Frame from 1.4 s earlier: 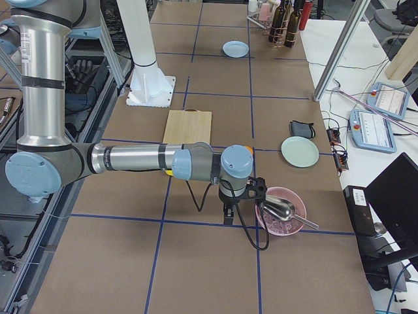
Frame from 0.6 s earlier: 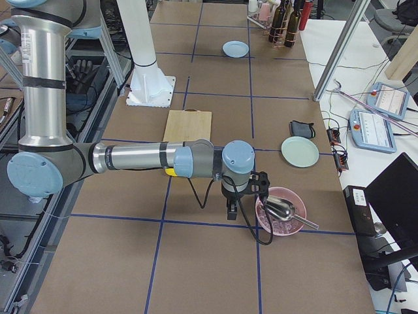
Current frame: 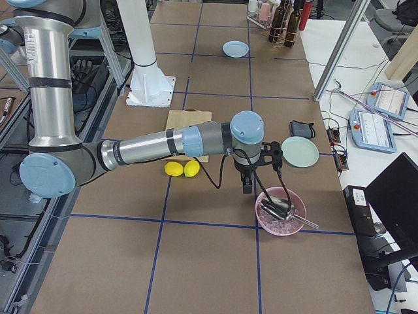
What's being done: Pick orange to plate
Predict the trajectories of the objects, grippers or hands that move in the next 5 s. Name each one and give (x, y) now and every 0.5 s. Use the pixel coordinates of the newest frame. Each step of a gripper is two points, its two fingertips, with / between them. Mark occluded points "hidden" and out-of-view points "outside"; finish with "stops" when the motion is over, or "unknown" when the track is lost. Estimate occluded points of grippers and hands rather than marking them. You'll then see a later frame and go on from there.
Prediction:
light blue plate: (236, 49) (236, 49) (236, 49) (236, 49) (236, 49) (236, 49) (236, 50) (236, 50) (239, 48) (249, 40) (258, 34)
robot's left gripper: outside (250, 11)/(245, 16) (246, 24)/(243, 30) (243, 34)/(241, 40) (241, 37)/(240, 42) (240, 40)/(238, 44) (239, 41)/(237, 46) (238, 43)/(237, 46) (237, 42)/(237, 43) (240, 29)/(240, 29) (256, 26)/(256, 26)
robot's right gripper: (245, 164)/(247, 187) (249, 157)/(252, 180) (251, 154)/(254, 177) (252, 153)/(254, 176) (252, 152)/(254, 175) (252, 151)/(255, 174) (252, 151)/(255, 174) (252, 149)/(255, 172) (252, 148)/(255, 171) (254, 147)/(257, 169) (261, 140)/(262, 161)

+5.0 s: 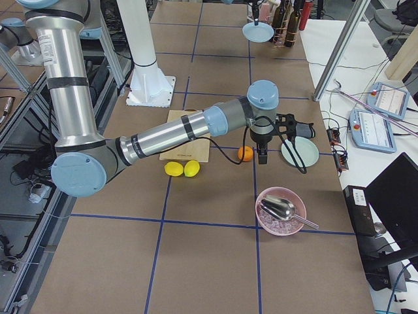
light blue plate: (258, 32) (252, 52) (246, 72) (241, 90) (240, 93) stops
orange fruit: (245, 154) (245, 154) (245, 154) (245, 154) (245, 154) (245, 154) (245, 154) (245, 154) (247, 147) (249, 140) (250, 132)
robot's left gripper: (256, 25)/(256, 25) (249, 52)/(249, 52) (239, 77)/(239, 77) (239, 80)/(239, 80) (246, 69)/(247, 73) (253, 58)/(255, 64) (254, 58)/(255, 63) (253, 57)/(255, 63) (253, 57)/(255, 62) (254, 57)/(255, 62) (258, 50)/(258, 56)
robot's right gripper: (261, 141)/(262, 162) (260, 130)/(260, 148) (258, 131)/(258, 147) (259, 132)/(259, 148) (256, 137)/(256, 152) (251, 137)/(251, 151) (249, 144)/(248, 157) (248, 145)/(247, 159) (248, 147)/(247, 160) (249, 146)/(248, 157) (253, 128)/(252, 140)

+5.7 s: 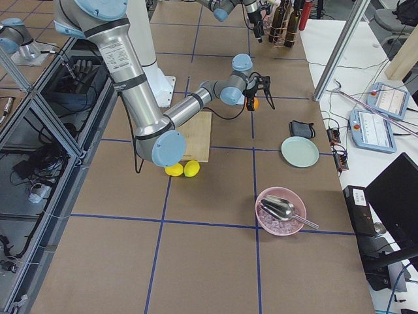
orange fruit: (251, 103) (249, 97) (246, 91) (245, 87) (248, 89) stops
robot's left gripper: (265, 31)/(263, 38) (270, 21)/(268, 27) (270, 20)/(267, 27) (268, 22)/(265, 29) (265, 21)/(263, 28) (265, 7)/(262, 14) outside/(258, 5) outside outside outside outside
robot's right gripper: (252, 94)/(251, 105) (249, 81)/(249, 92) (245, 81)/(245, 90) (249, 79)/(248, 90) (255, 73)/(253, 85) (260, 88)/(261, 100) (259, 130)/(264, 145) (252, 165)/(255, 186) (252, 197)/(254, 220) (251, 201)/(252, 224) (250, 197)/(249, 220)

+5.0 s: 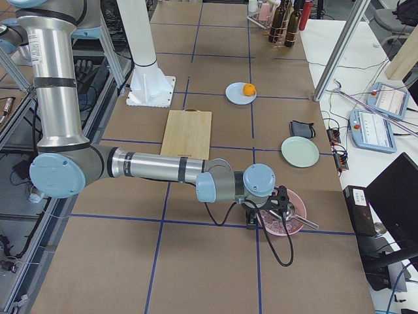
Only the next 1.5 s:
robot's right gripper: (250, 197)/(249, 221) (247, 191)/(245, 214) (242, 194)/(239, 217) (240, 195)/(236, 219)

